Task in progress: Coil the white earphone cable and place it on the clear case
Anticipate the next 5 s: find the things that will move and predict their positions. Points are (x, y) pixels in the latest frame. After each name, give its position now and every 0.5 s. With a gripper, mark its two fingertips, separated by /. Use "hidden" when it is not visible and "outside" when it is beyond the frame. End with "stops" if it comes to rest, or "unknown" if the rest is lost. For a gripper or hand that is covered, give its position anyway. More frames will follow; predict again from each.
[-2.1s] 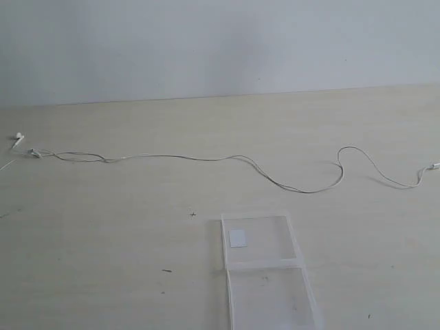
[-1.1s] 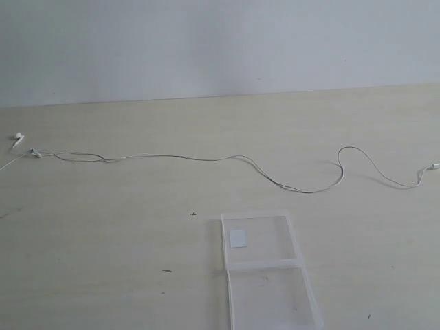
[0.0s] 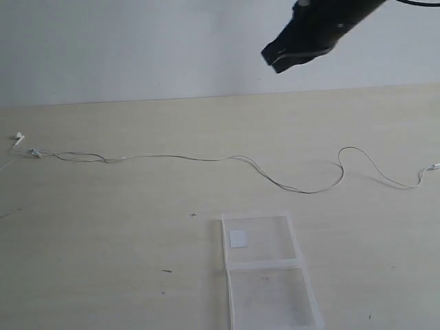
white earphone cable: (212, 162) (212, 162) (212, 162) (212, 162) (212, 162) (208, 142) (182, 107) (185, 113) (191, 119) (190, 117) (177, 107)
robot's right gripper: (272, 70)/(272, 69) (240, 128)/(240, 128) (239, 158)/(256, 146) (244, 166)/(260, 155) (257, 169)/(259, 167) (240, 120)/(241, 120) outside outside outside outside outside

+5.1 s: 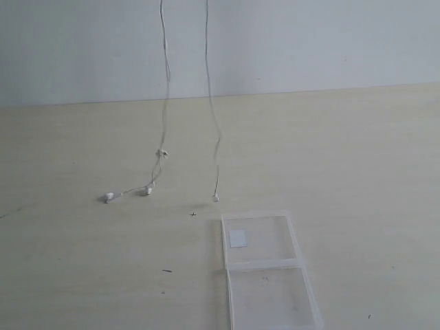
white earphone cable: (175, 105) (211, 106) (201, 119) (206, 113) (208, 110) (198, 119) (191, 122) (188, 121) (191, 122) (180, 125) (125, 113)
robot's left gripper: outside outside (46, 118)/(49, 120) (81, 108)/(102, 122) (139, 100)/(165, 120) (156, 107)/(185, 124) (201, 105)/(205, 107) (190, 111)/(207, 120) (224, 71)/(235, 76) (205, 110)/(205, 110) (129, 46)/(129, 46)

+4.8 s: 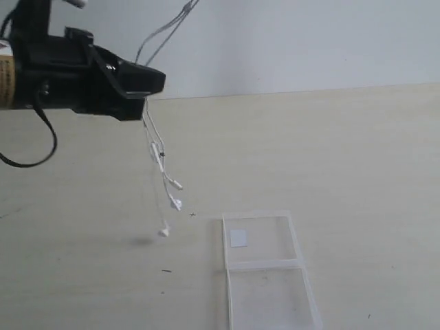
white earphone cable: (161, 117) (72, 107) (80, 104) (55, 117) (41, 111) (44, 112) (40, 114) (38, 122) (35, 127) (32, 129) (32, 120)
robot's left gripper: (163, 81)/(164, 82) outside outside outside outside outside outside outside outside outside outside
robot's right gripper: outside outside (270, 161)/(270, 160) (141, 174)/(154, 170) (129, 171)/(147, 156) (68, 172)/(104, 128) (31, 96)/(75, 60) outside/(38, 90) (1, 129)/(43, 90) outside outside/(12, 88)

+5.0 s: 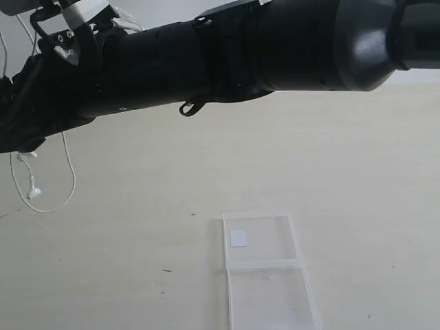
white earphone cable: (32, 120) (32, 125) (42, 131) (39, 122) (32, 110) (39, 110) (58, 120) (76, 129) (151, 103) (185, 83) (186, 104)
robot's left gripper: outside outside outside outside outside outside outside outside (21, 50)/(21, 49) (47, 75)/(48, 75) (49, 84)/(52, 83)
robot's right gripper: outside/(12, 88) outside/(4, 85) (21, 117)/(23, 116) (4, 132)/(35, 116) outside/(21, 97) outside/(18, 83) outside/(20, 82) (23, 123)/(26, 121) (148, 77)/(150, 75) (178, 13)/(180, 11) (178, 53)/(179, 51)

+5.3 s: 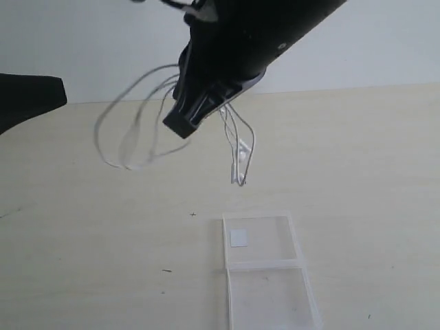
white earphone cable: (184, 122) (209, 155) (247, 175) (264, 216) (261, 252) (262, 272) (263, 278) (264, 277) stops
robot's left gripper: (42, 93)/(68, 90) (46, 104)/(54, 104) (28, 146)/(28, 146) (31, 183)/(32, 183) (38, 198)/(39, 198) (39, 201)/(39, 201) (29, 224)/(29, 224) (29, 224)/(29, 224) (22, 221)/(22, 221) (1, 212)/(2, 212) (1, 212)/(2, 212)
robot's right gripper: (182, 103)/(183, 101) (199, 142)/(200, 141) (273, 144)/(274, 143) (269, 189)/(271, 188) (262, 249)/(264, 248) (269, 269)/(270, 268) (267, 288)/(273, 284) (254, 294)/(290, 269) (246, 231)/(283, 206) (337, 83)/(338, 83) (362, 55)/(363, 54)

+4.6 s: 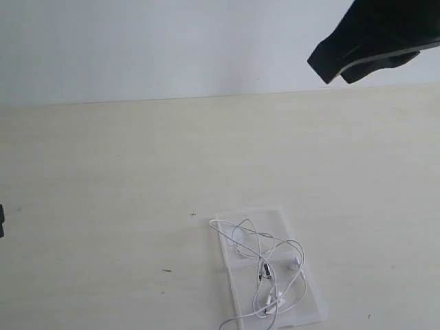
robot's left gripper: (1, 212)/(2, 212) (1, 212)/(2, 212) (1, 212)/(1, 212) (1, 212)/(1, 212) (1, 212)/(1, 212) (1, 212)/(2, 212) (1, 212)/(2, 212) (1, 212)/(2, 212) (1, 212)/(2, 212) outside outside
robot's right gripper: (345, 74)/(345, 74) (393, 21)/(393, 21) outside outside outside outside outside stops

